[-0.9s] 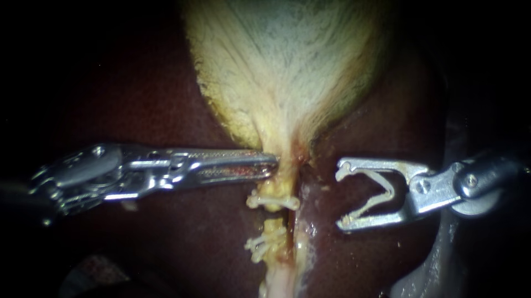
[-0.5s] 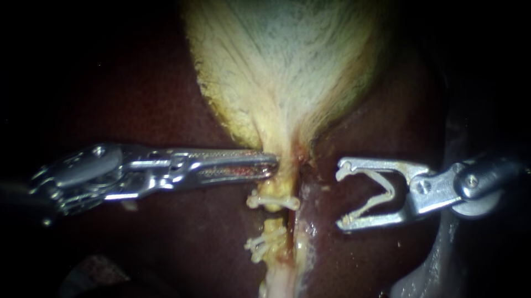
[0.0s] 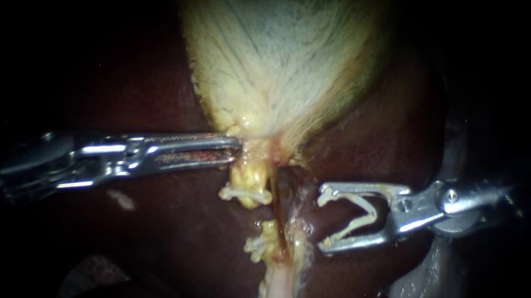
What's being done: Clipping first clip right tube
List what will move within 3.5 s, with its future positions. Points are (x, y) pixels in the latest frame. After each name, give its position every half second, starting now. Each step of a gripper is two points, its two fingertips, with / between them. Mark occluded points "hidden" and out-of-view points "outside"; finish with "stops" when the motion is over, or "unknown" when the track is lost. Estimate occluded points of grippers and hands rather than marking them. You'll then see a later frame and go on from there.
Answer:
white surgical clip: (348, 219) (326, 228) (318, 215) (310, 214) (286, 225) (283, 239) (284, 249) (285, 255)
right gripper: (320, 188)/(319, 248) (300, 202)/(297, 256) (293, 191)/(290, 243) (285, 190)/(283, 239) (264, 202)/(261, 250) (261, 218)/(260, 261) (262, 230)/(261, 271) (263, 237)/(261, 277)

